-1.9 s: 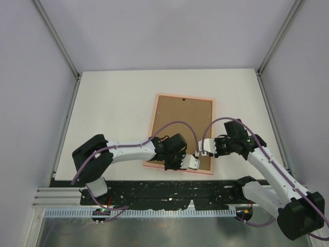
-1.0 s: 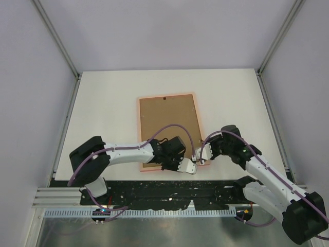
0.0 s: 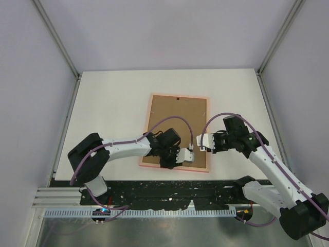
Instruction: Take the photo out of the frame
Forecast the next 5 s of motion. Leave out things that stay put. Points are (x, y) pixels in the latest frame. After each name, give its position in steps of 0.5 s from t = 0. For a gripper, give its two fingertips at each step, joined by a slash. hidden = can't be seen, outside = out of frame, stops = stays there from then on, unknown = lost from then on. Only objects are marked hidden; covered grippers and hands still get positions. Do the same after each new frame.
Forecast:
red-handled screwdriver: (205, 148) (210, 133) (205, 117) (191, 104) (181, 96) (176, 97) (172, 98) (167, 99) (161, 102) stops
robot's left gripper: (172, 164)/(172, 168) (168, 151)/(169, 159) (151, 113)/(157, 117) (142, 119)/(149, 119) (141, 125)/(148, 124) (144, 126)/(151, 125) (147, 127)/(152, 125) (148, 120)/(152, 119) (146, 123)/(151, 122) stops
robot's right gripper: (210, 145)/(209, 141) (209, 137)/(210, 132) (204, 121)/(206, 117) (195, 107)/(197, 104) (177, 94)/(180, 92) (167, 97)/(170, 96) (168, 100)/(171, 99) (164, 104)/(167, 103) (160, 106)/(164, 105) stops

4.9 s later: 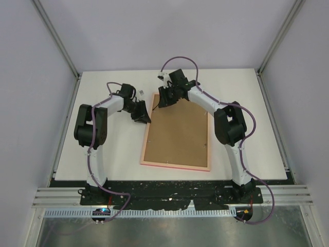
red-handled screwdriver: (160, 103) (160, 103) (159, 103) (159, 104) (158, 105) (159, 108) (169, 115) (172, 123) (168, 126) (166, 125) (162, 128)
robot's right gripper: (159, 107)/(162, 106) (159, 108)/(162, 106) (159, 108)/(161, 106) (158, 110)/(160, 107) (158, 111)/(160, 107) (158, 113)/(159, 110) (172, 119)/(173, 116) (173, 127)/(174, 123) (168, 131)/(169, 127) (165, 129)/(167, 126) (161, 132)/(163, 129)

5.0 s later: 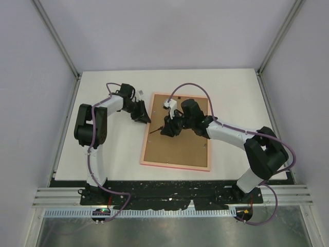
red-handled screwdriver: (162, 128) (161, 129) (159, 131) (158, 133) (157, 134) (157, 134) (156, 136) (156, 138) (158, 133) (162, 125) (158, 133)
robot's right gripper: (161, 133)/(163, 130) (157, 134)/(159, 131) (158, 137)/(160, 134) (157, 138)/(158, 135) (156, 139)/(158, 135) (156, 140)/(158, 136) (156, 142)/(157, 139) (156, 143)/(157, 139) (158, 141)/(160, 137) (161, 134)/(163, 131) (157, 139)/(158, 135)

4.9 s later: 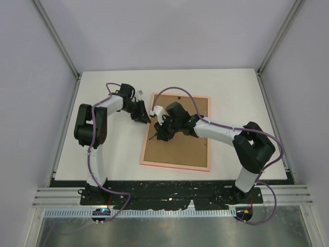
pink picture frame: (178, 130) (178, 130) (178, 130) (176, 128) (173, 125) (176, 123) (176, 123) (176, 123) (179, 123) (186, 123) (190, 118)
red-handled screwdriver: (158, 133) (156, 135) (158, 137) (169, 134) (185, 128) (188, 130) stops
robot's left gripper: (148, 122)/(150, 122) (148, 122)/(150, 121) (148, 122)/(150, 121) (148, 122)/(150, 121) (145, 113)/(147, 113) (155, 107)/(158, 108) (148, 112)/(155, 116) (135, 134)/(142, 138) (139, 134)/(140, 135) (148, 123)/(149, 123) (153, 118)/(153, 118)
robot's right gripper: (158, 139)/(159, 135) (156, 140)/(157, 136) (157, 143)/(158, 139) (169, 142)/(169, 137) (187, 130)/(188, 126) (187, 134)/(188, 130) (192, 131)/(194, 127) (191, 131)/(193, 127) (191, 132)/(193, 128) stops

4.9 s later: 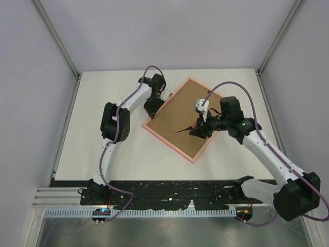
pink picture frame: (190, 117) (189, 127) (188, 127) (188, 127) (188, 127) (188, 127) (188, 127) (188, 127) (190, 127) stops
red-handled screwdriver: (189, 129) (188, 129) (187, 129) (176, 120) (163, 120) (161, 119) (161, 121) (160, 122) (161, 127) (162, 128) (162, 130)
robot's left gripper: (152, 117)/(153, 118) (153, 117)/(154, 117) (151, 111)/(153, 114) (146, 104)/(149, 107) (146, 110)/(149, 112) (148, 113)/(152, 115) (145, 113)/(151, 116) (146, 117)/(152, 119) stops
robot's right gripper: (190, 133)/(191, 129) (189, 133)/(190, 129) (187, 133)/(188, 130) (177, 125)/(179, 121) (162, 122)/(163, 118) (161, 124)/(163, 120) (161, 126)/(163, 122) (160, 127)/(162, 123) (162, 132)/(163, 128) (164, 132)/(165, 128) (162, 135)/(163, 131)

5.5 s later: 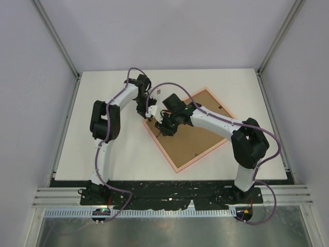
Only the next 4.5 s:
pink picture frame: (192, 127) (192, 127) (192, 127) (192, 127) (192, 127) (192, 127) (192, 127) (192, 126) (193, 123) (194, 121)
robot's right gripper: (163, 135)/(164, 132) (164, 136)/(165, 132) (166, 136)/(167, 133) (169, 139)/(170, 135) (164, 132)/(165, 128) (165, 134)/(167, 130) (168, 137)/(169, 133) (168, 136)/(169, 132) (168, 134)/(169, 131) (169, 133)/(170, 129)

